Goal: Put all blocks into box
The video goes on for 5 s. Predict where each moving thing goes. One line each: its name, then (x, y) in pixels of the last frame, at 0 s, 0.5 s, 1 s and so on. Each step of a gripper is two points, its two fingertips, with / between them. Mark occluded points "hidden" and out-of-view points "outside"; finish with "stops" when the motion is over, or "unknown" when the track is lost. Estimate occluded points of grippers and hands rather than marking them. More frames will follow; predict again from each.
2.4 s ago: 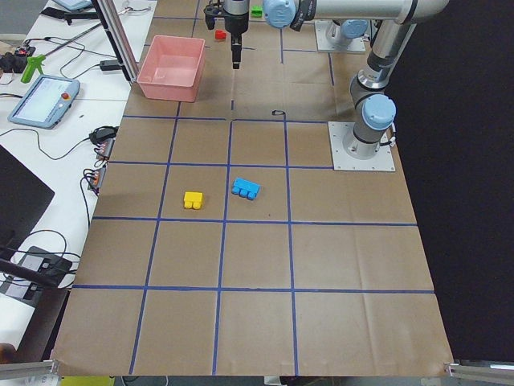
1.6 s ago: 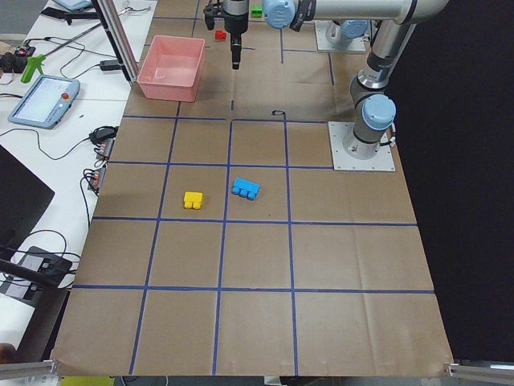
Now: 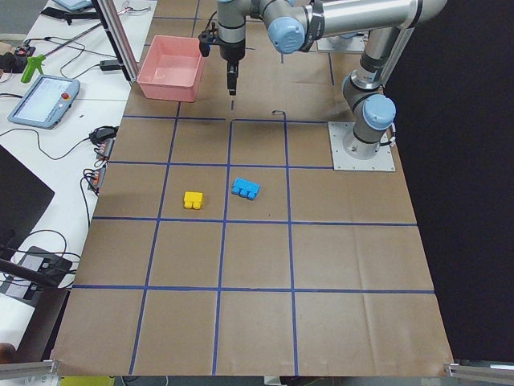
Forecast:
blue block: (246, 189) (246, 189) (246, 189) (246, 189) (246, 189) (246, 189) (246, 188) (247, 188) (244, 187) (235, 184) (217, 152)
robot's left gripper: (233, 103)/(234, 85) (231, 143)/(236, 123) (232, 167)/(243, 148) (234, 182)/(245, 163) (236, 189)/(244, 171) (235, 195)/(242, 177) (236, 196)/(243, 177) (240, 194)/(246, 178) (241, 194)/(245, 182) (228, 194)/(233, 181) (201, 160)/(205, 147)
robot's right gripper: outside outside outside outside (250, 1)/outside (253, 10)/(253, 1) (255, 15)/(255, 6) (258, 16)/(258, 7) (259, 16)/(259, 7) (259, 16)/(259, 11) (253, 8)/(253, 1)

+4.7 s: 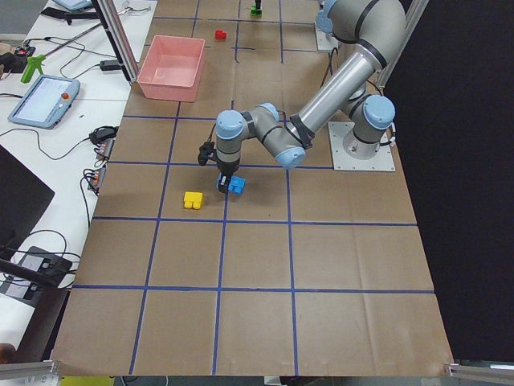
blue block: (231, 183) (208, 134) (186, 85) hidden hidden hidden hidden hidden hidden hidden hidden
green block: (255, 10) hidden hidden hidden hidden hidden hidden hidden hidden (186, 76) (186, 76)
robot's left gripper: (219, 186)/(223, 174) (192, 139)/(195, 126) (179, 87)/(179, 75) (167, 67)/(166, 56) (165, 76)/(165, 65) (165, 72)/(163, 57) (168, 62)/(166, 46) (168, 84)/(166, 66) (165, 145)/(164, 124) (171, 195)/(174, 173) (184, 207)/(189, 186)
robot's right gripper: (258, 15)/(258, 9) (249, 1)/outside outside (193, 1)/outside (178, 19)/(172, 14) (178, 30)/(172, 25) (181, 46)/(175, 41) (181, 47)/(172, 40) (180, 38)/(172, 29) (192, 18)/(189, 8) (209, 25)/(210, 15)

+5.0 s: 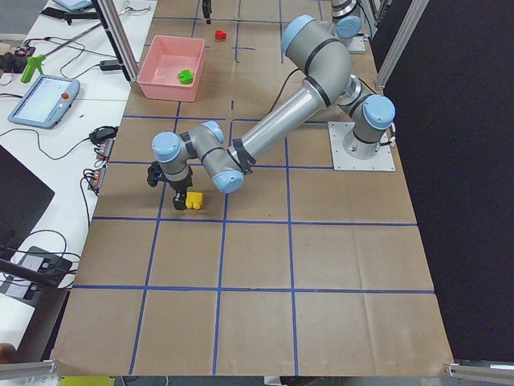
yellow block: (193, 200) (193, 200) (193, 200) (184, 194) (174, 177) (164, 116) (161, 76) (166, 63) (170, 76) stops
robot's left gripper: (185, 207)/(190, 187) (192, 211)/(197, 191) (194, 210)/(198, 194) (190, 209)/(194, 196) (170, 185)/(175, 172) (156, 122)/(160, 110) (166, 75)/(168, 64) (168, 72)/(169, 62) (167, 71)/(168, 56) (163, 73)/(165, 57) (200, 74)/(203, 57)
robot's right gripper: (210, 26)/(211, 16) (217, 33)/(218, 23) (223, 40)/(224, 30) (221, 40)/(223, 31) (218, 39)/(220, 30) (221, 42)/(223, 34) (224, 41)/(225, 37) (217, 33)/(218, 29) (198, 7)/(198, 3) (187, 6)/(186, 3) (175, 29)/(173, 26)

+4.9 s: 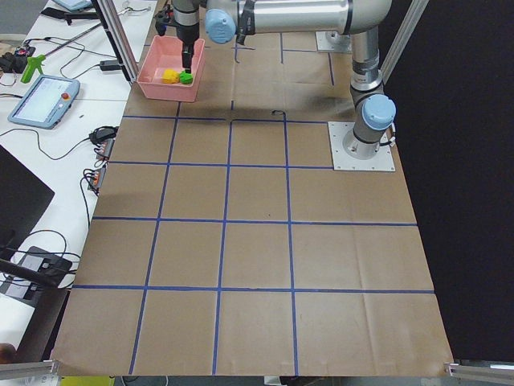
robot's left gripper: (186, 74)/(189, 57) (226, 71)/(229, 54) (238, 74)/(240, 58) stops
robot's right gripper: (179, 23)/(177, 19) (171, 35)/(168, 30) (173, 36)/(166, 26) (182, 25)/(176, 15) (218, 1)/outside outside (261, 1)/outside outside (260, 0)/outside outside outside

